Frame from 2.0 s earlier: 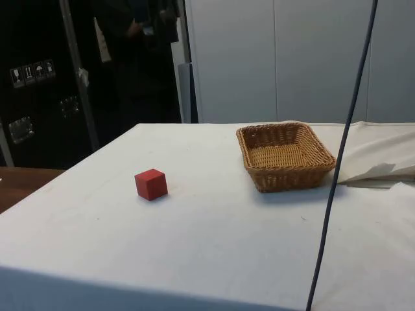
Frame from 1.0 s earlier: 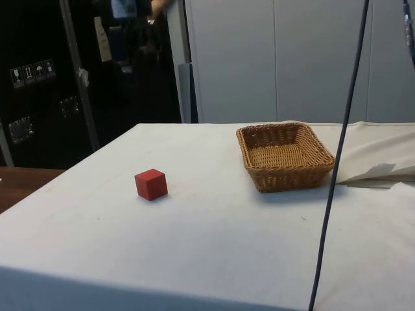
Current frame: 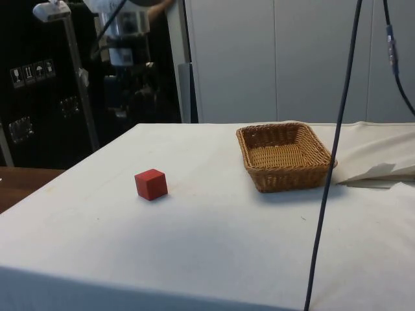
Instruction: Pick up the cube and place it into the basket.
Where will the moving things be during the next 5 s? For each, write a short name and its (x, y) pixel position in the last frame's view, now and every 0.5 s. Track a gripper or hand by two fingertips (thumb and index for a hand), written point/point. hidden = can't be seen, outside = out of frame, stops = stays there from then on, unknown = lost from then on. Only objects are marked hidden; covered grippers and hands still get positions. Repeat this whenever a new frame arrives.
red cube: (151, 185) (151, 185) (151, 185) (151, 185) (151, 185) (149, 185) (147, 186) (151, 179) (163, 165) (180, 153) (196, 144)
black two-finger gripper: (124, 127)/(151, 112) (126, 146)/(154, 130) (127, 160)/(156, 143) (128, 173)/(157, 154) (130, 185)/(159, 165) (135, 191)/(159, 174) (138, 192)/(155, 176) (142, 185)/(160, 169) (156, 171)/(172, 155) (173, 158)/(188, 143) (191, 149)/(204, 135)
human hand: outside outside (86, 104)/(80, 113) (91, 105)/(86, 114) (95, 107)/(90, 115) outside outside outside outside outside outside

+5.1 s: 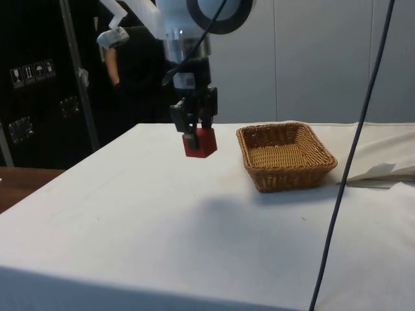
red cube: (200, 143) (218, 134) (234, 131) (248, 133) (259, 135) (270, 136) (276, 141) (276, 146) (277, 151) stops
black two-finger gripper: (195, 148)/(207, 133) (213, 139)/(224, 126) (230, 135)/(239, 122) (245, 138)/(252, 124) (259, 140)/(263, 126) (270, 141)/(273, 127) (276, 147)/(277, 132) (277, 149)/(278, 134) (272, 146)/(276, 130) (267, 144)/(272, 128) (266, 143)/(271, 128)

